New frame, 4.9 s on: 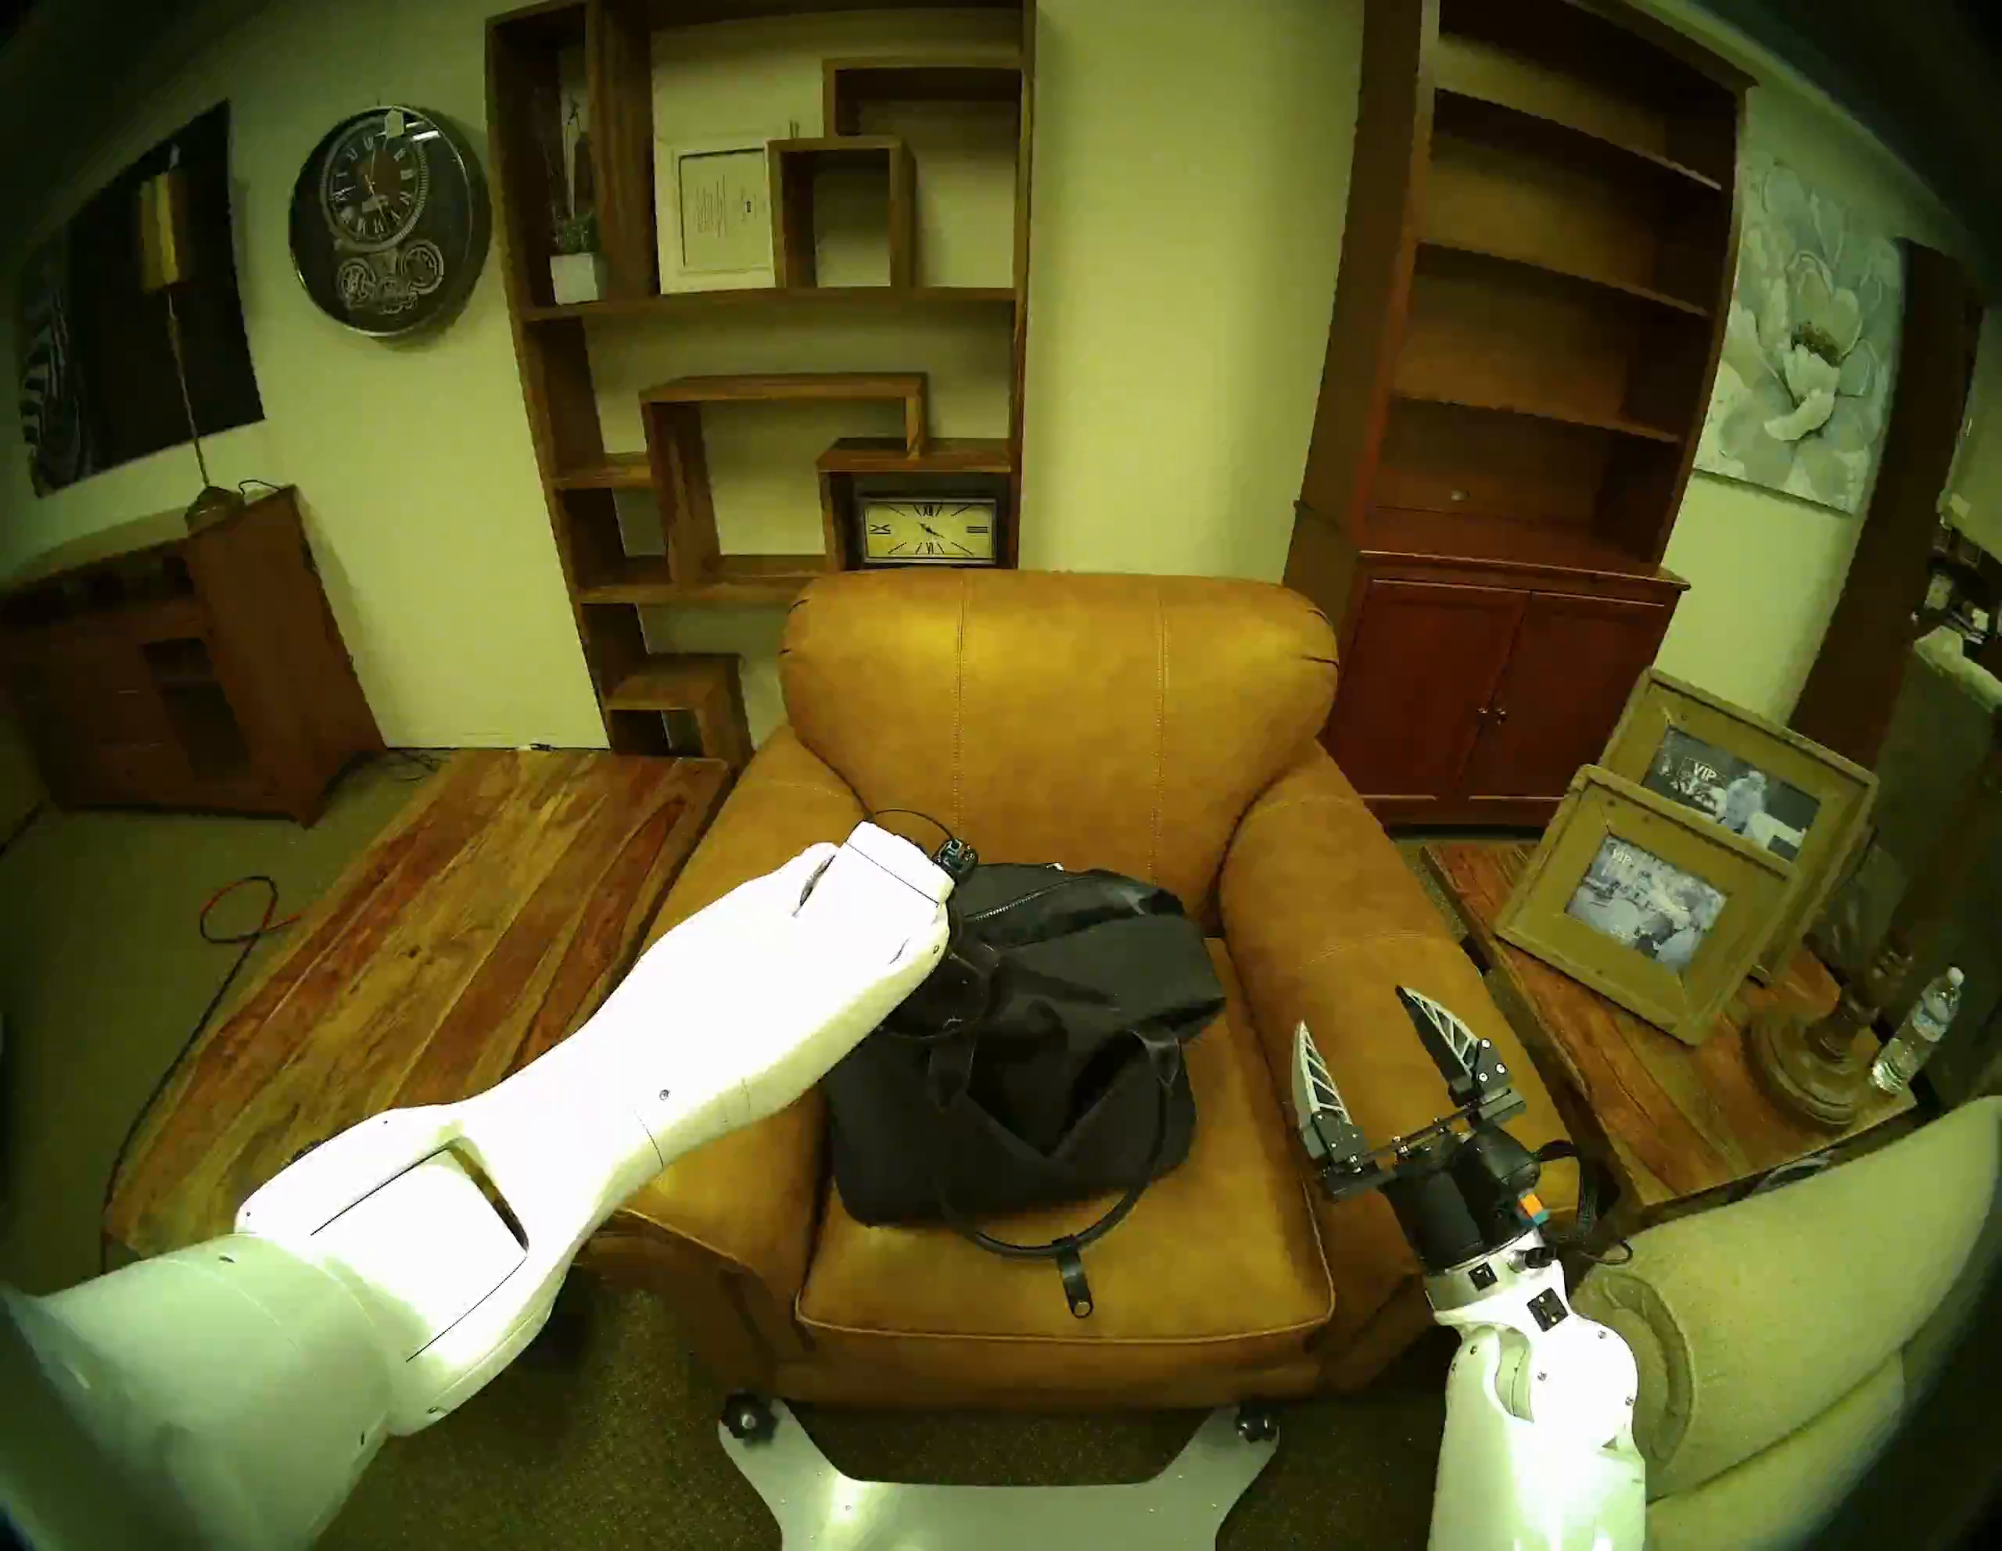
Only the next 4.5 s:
robot's left gripper: [911, 911]/[975, 955] [909, 908]/[977, 946] [909, 895]/[980, 927] [898, 894]/[969, 926] [889, 905]/[959, 936] [883, 907]/[952, 938] [896, 912]/[931, 928] [909, 925]/[916, 928] stops

